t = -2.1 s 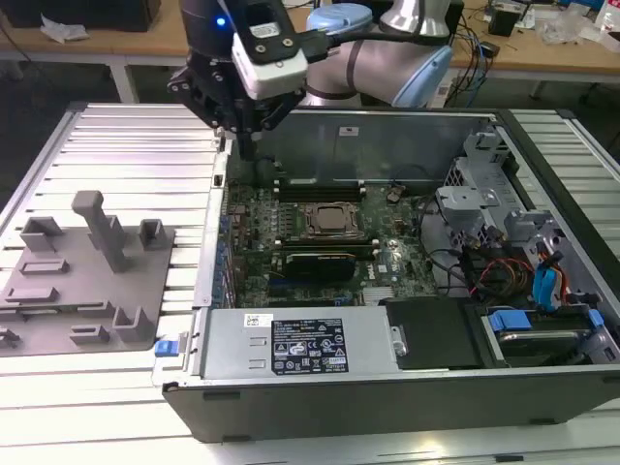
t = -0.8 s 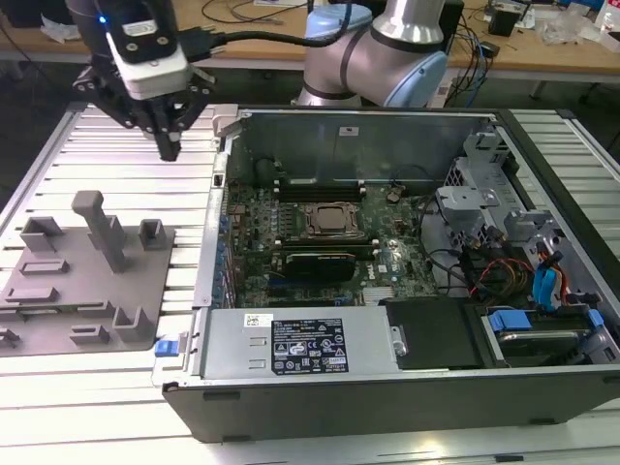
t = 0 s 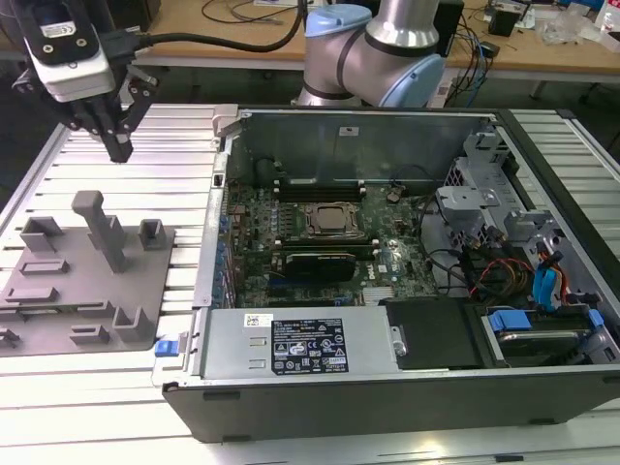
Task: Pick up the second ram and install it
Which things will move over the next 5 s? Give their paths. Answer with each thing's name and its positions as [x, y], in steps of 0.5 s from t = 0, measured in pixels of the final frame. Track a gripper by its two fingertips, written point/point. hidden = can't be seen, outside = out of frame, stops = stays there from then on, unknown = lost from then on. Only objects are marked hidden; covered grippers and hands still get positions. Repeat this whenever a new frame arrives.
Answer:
gripper: [128, 158]/[127, 158] [105, 159]/[104, 159] [66, 161]/[66, 161] [34, 179]/[33, 179] [15, 196]/[15, 196] [7, 203]/[6, 203] [7, 203]/[6, 203] [6, 203]/[6, 203] stops

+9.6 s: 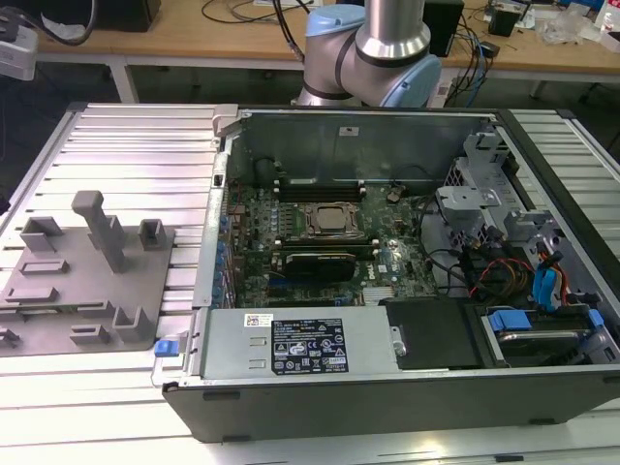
gripper: [0, 211]/outside [5, 207]/outside [8, 206]/outside [13, 215]/[1, 230] [19, 224]/[8, 239] [25, 233]/[14, 248] [28, 238]/[18, 254] [30, 242]/[20, 257] [32, 244]/[22, 259] [34, 247]/[24, 262] [35, 250]/[25, 265]

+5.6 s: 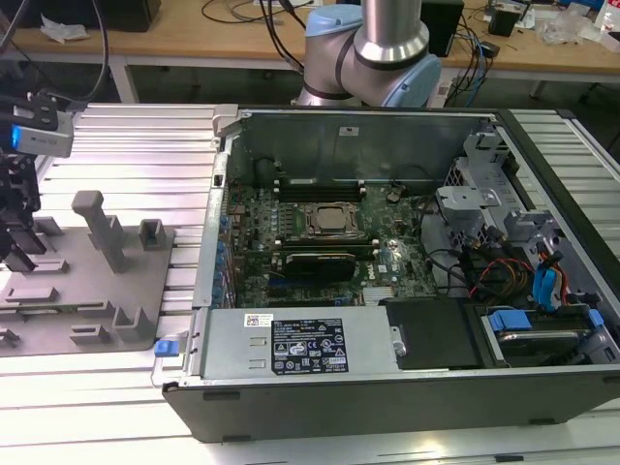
gripper: [38, 255]/[29, 270] [42, 259]/[32, 274] [44, 263]/[35, 278] [46, 266]/[38, 281] [49, 269]/[40, 284] [51, 273]/[42, 287] [48, 279]/[40, 294] [48, 284]/[40, 299] [47, 291]/[39, 306] [50, 295]/[43, 309] [51, 297]/[45, 311]

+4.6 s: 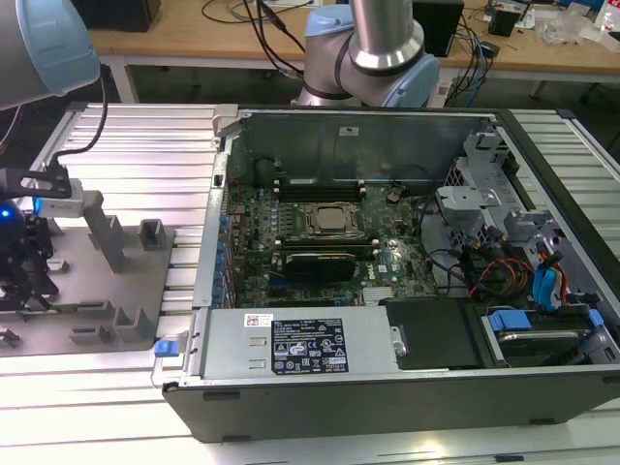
green RAM stick: [50, 310] [50, 310] [50, 310] [50, 310] [50, 311] [50, 310] [48, 308] [46, 306] [45, 304] [37, 294] [27, 281]
gripper: [51, 295]/[44, 309] [52, 298]/[45, 312] [56, 304]/[50, 318] [57, 306]/[52, 320] [55, 311]/[54, 315] [55, 312]/[54, 314] [55, 312]/[54, 314] [55, 311]/[54, 314] [48, 304]/[47, 307] [41, 296]/[40, 298] [29, 282]/[28, 284]

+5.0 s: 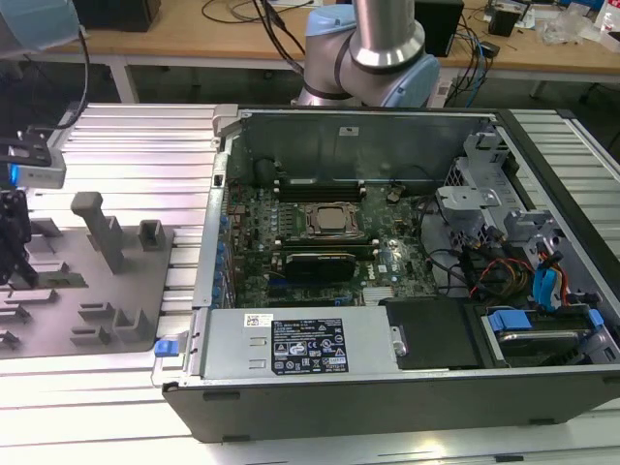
green RAM stick: [27, 281] [10, 256] [2, 235] [0, 206] [0, 188] [0, 178] [2, 177] [10, 177] [35, 177] [71, 177] [92, 177]
gripper: [29, 282]/[28, 284] [12, 261]/[11, 264] [2, 237]/[0, 240] [1, 211]/outside outside outside outside [10, 179]/[9, 182] [57, 179]/[56, 182] [90, 179]/[89, 181] [117, 179]/[116, 181]

